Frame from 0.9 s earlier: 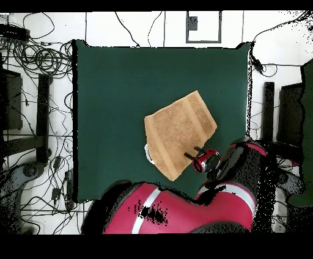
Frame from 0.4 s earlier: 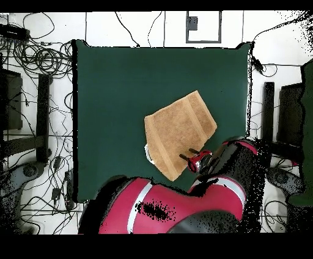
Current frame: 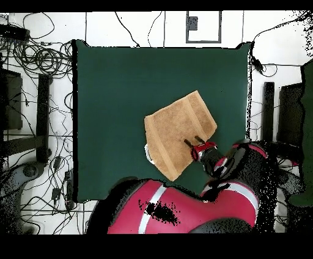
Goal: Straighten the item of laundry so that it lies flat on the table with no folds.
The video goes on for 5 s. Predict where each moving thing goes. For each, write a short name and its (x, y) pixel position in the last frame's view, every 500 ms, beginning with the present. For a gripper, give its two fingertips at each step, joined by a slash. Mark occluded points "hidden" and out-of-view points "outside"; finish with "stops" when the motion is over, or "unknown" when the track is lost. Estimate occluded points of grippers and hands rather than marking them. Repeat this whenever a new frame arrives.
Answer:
black two-finger robot gripper: (185, 140)/(196, 136) (193, 123)/(206, 118) (182, 144)/(192, 136) (176, 157)/(184, 152) (187, 146)/(197, 140) (214, 143)/(225, 135) (224, 156)/(231, 145) (215, 162)/(220, 149) (213, 139)/(224, 131) (210, 143)/(221, 137) (206, 143)/(217, 139)

